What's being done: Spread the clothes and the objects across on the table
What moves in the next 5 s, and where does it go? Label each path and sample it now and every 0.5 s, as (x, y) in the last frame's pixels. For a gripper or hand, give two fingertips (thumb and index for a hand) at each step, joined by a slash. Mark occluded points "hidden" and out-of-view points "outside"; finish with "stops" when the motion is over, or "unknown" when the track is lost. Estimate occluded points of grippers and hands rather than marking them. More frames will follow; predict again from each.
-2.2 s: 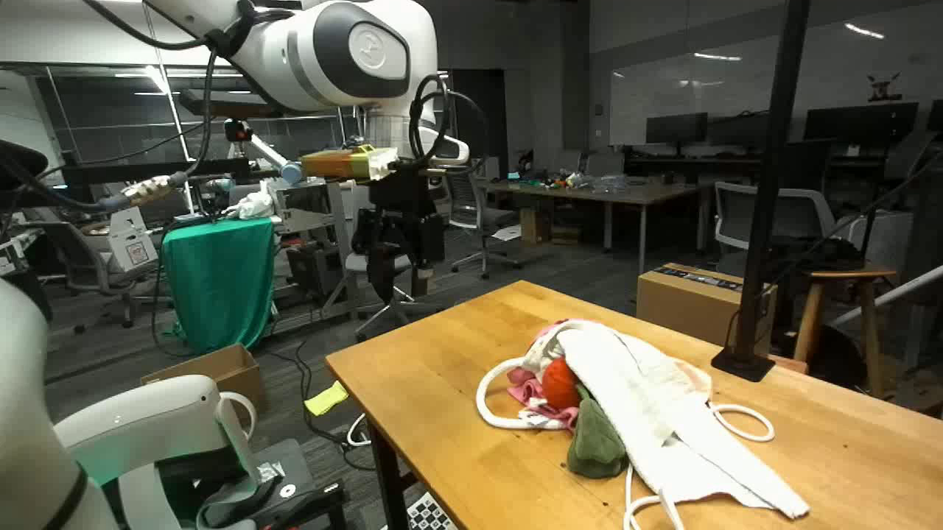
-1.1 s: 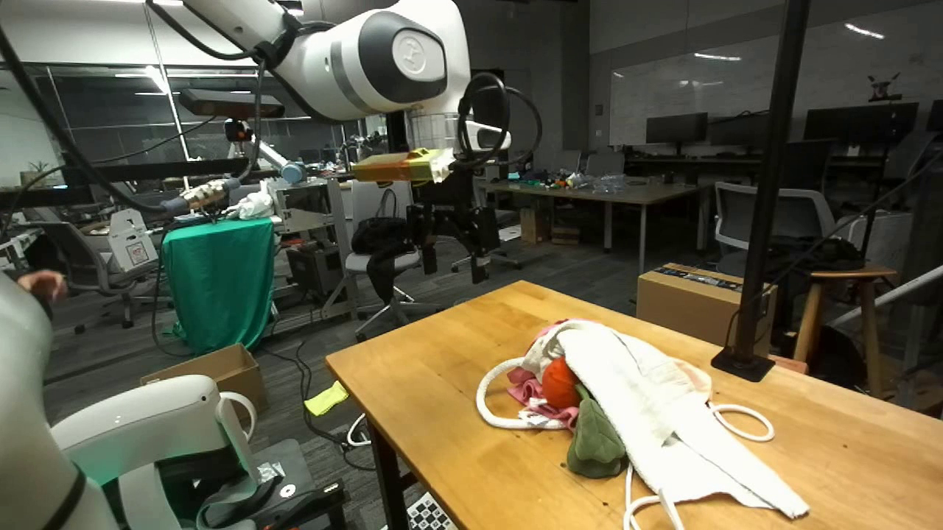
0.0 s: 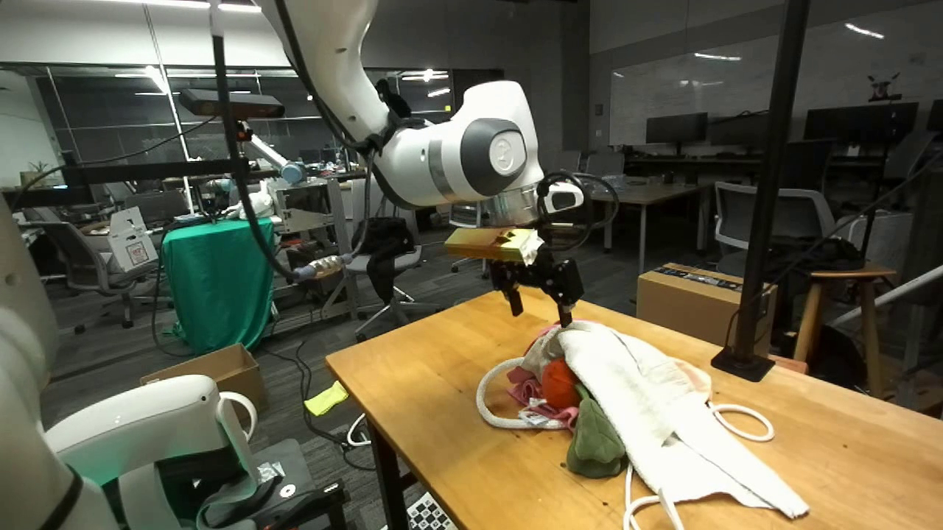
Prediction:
white towel: (648, 405) (648, 405) (649, 406) (650, 407) (651, 408) (643, 399) (622, 362) (586, 313) (550, 265) (515, 219) (486, 216)
human hand on the left: outside outside outside outside (47, 389)/(55, 380) (49, 395)/(56, 389) (52, 395)/(59, 389) (54, 394)/(62, 388) (57, 394)/(66, 388) (60, 392)/(70, 386) (65, 376)/(79, 370)
human hand on the right: outside outside outside outside outside outside outside outside outside (15, 97)/(32, 105) (82, 114)/(104, 122)
gripper: (566, 322)/(520, 313) (590, 335)/(544, 328) (600, 342)/(557, 334) (592, 347)/(572, 343) (586, 348)/(582, 347) (571, 337)/(567, 337) (570, 278)/(566, 278) (554, 225)/(551, 226) (529, 165)/(526, 167) (500, 138)/(497, 140) (467, 143)/(464, 145)

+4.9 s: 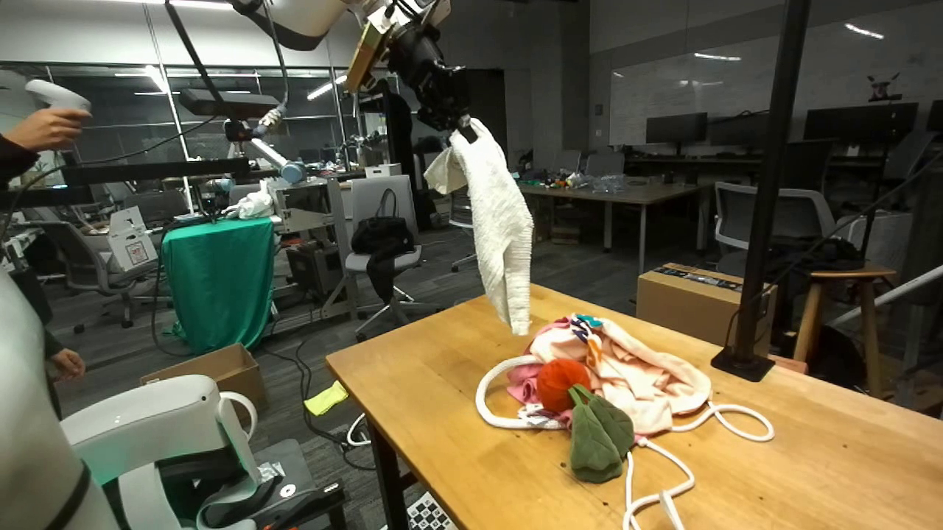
white towel: (494, 215) (468, 219) (476, 231) (492, 238) (500, 258) (504, 294) stops
human hand on the left: (68, 375)/(83, 370) (59, 377)/(71, 372) outside outside outside outside outside outside (63, 362)/(57, 372) stops
human hand on the right: (65, 106)/(88, 115) (125, 137)/(144, 141) (141, 155)/(159, 160) (146, 177)/(164, 183) (145, 180)/(164, 184) (140, 187)/(157, 191) outside outside outside outside outside
gripper: (475, 138)/(473, 141) (458, 158)/(455, 160) (469, 181)/(466, 182) (484, 190)/(481, 191) (495, 198)/(492, 199) (510, 200)/(493, 209) (521, 203)/(495, 217) (528, 228)/(498, 239) (534, 264)/(496, 272) (549, 312)/(504, 315) (566, 349)/(517, 348)

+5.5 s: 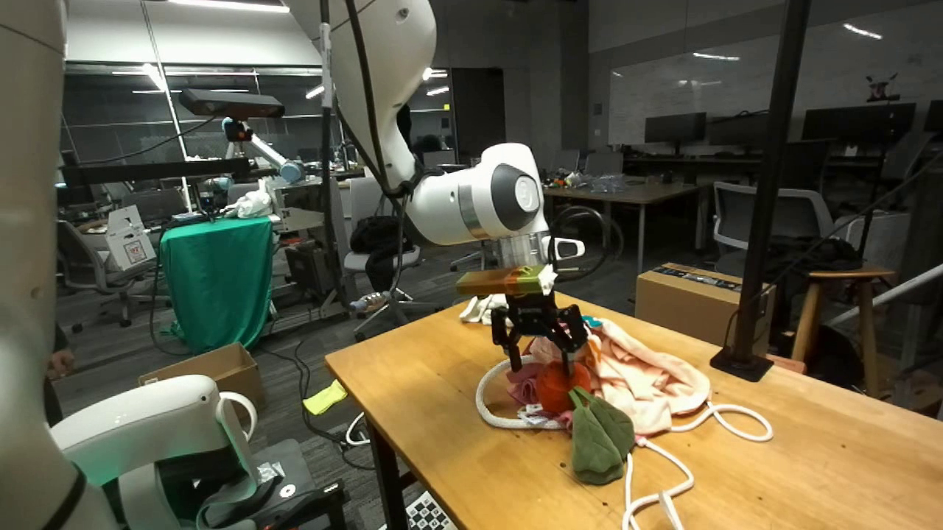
red plush radish with green leaves: (585, 420) (588, 424) (589, 424) (590, 411) (600, 372) (634, 333) (708, 317) (801, 326) (876, 345) (912, 385) (914, 450)
human hand on the left: (72, 364)/(65, 375) (74, 364)/(66, 375) (77, 364)/(70, 376) (81, 366)/(73, 378) (90, 366)/(82, 379) (89, 374)/(80, 388) (77, 383)/(68, 397) (78, 384)/(70, 397) stops
gripper: (570, 374)/(520, 370) (582, 383)/(532, 378) (587, 394)/(552, 390) (577, 390)/(565, 389) (588, 344)/(579, 344) (614, 306)/(605, 307) (689, 290)/(678, 293) (780, 294)/(767, 298) (862, 321)/(846, 322) (933, 341)/(906, 341) outside/(871, 339)

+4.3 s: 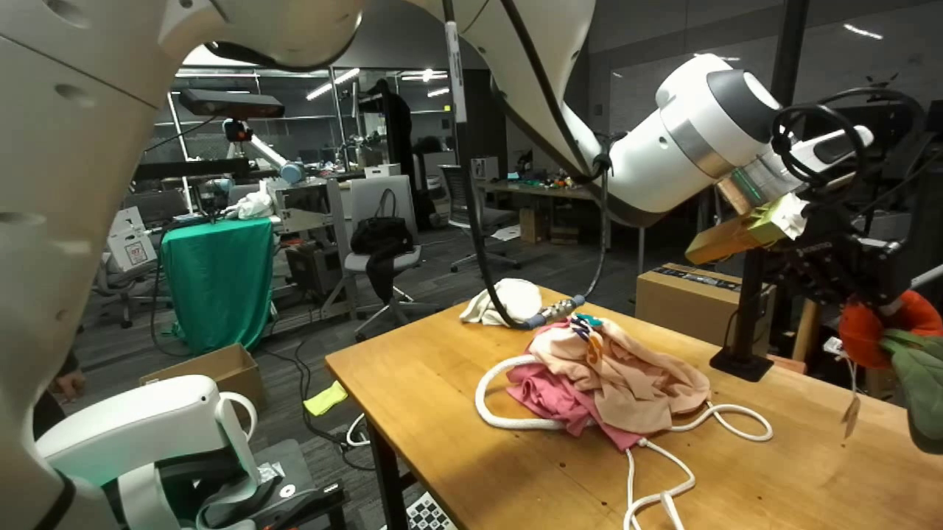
red plush radish with green leaves: (911, 355) (913, 419) (915, 476) stops
gripper: (905, 331)/(888, 332) outside/(894, 345) (914, 329)/(838, 330) (754, 321)/(703, 326) (635, 307)/(593, 313) (604, 301)/(557, 304) (613, 313)/(561, 319) (609, 334)/(556, 342) (602, 345)/(567, 350) (592, 350)/(588, 350) (595, 330)/(592, 330)

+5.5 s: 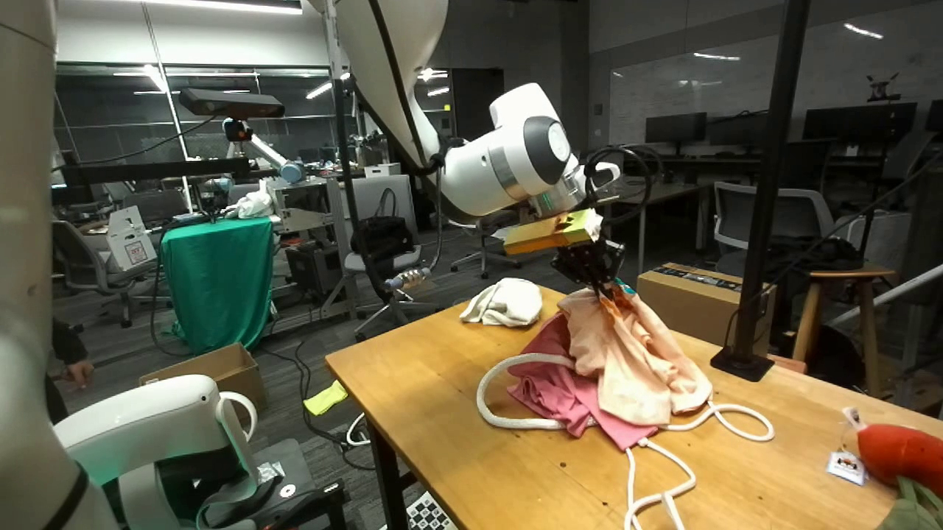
peach printed shirt: (632, 355) (653, 340) (665, 356) (683, 417) (715, 468) (821, 494) (862, 512) (879, 517) (891, 517) (902, 514) (912, 512)
white rope: (613, 421) (613, 421) (613, 421) (614, 420) (617, 415) (624, 412) (629, 411) stops
gripper: (610, 298)/(607, 298) (645, 269)/(642, 269) (659, 275)/(657, 276) (684, 326)/(681, 326) (747, 407)/(744, 405) (896, 487)/(892, 483) outside outside outside (864, 514)/(850, 462) (671, 400)/(656, 380)

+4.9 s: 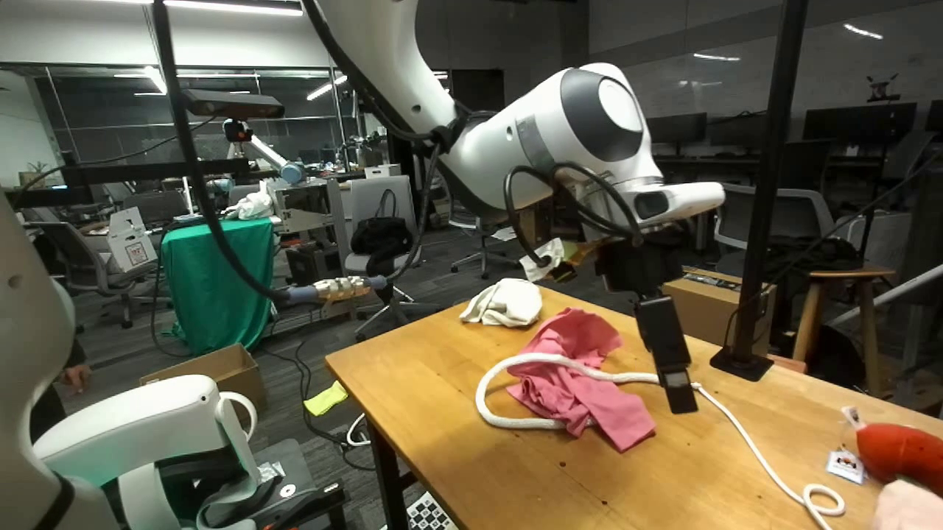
gripper: (690, 411)/(675, 387) (589, 356)/(568, 346) (557, 347)/(527, 340) (529, 347)/(493, 340) (519, 361)/(481, 353) (515, 378)/(474, 369) (519, 371)/(478, 363) (519, 382)/(483, 374) (506, 393)/(494, 390) (495, 392)/(491, 390) (485, 360)/(480, 360)

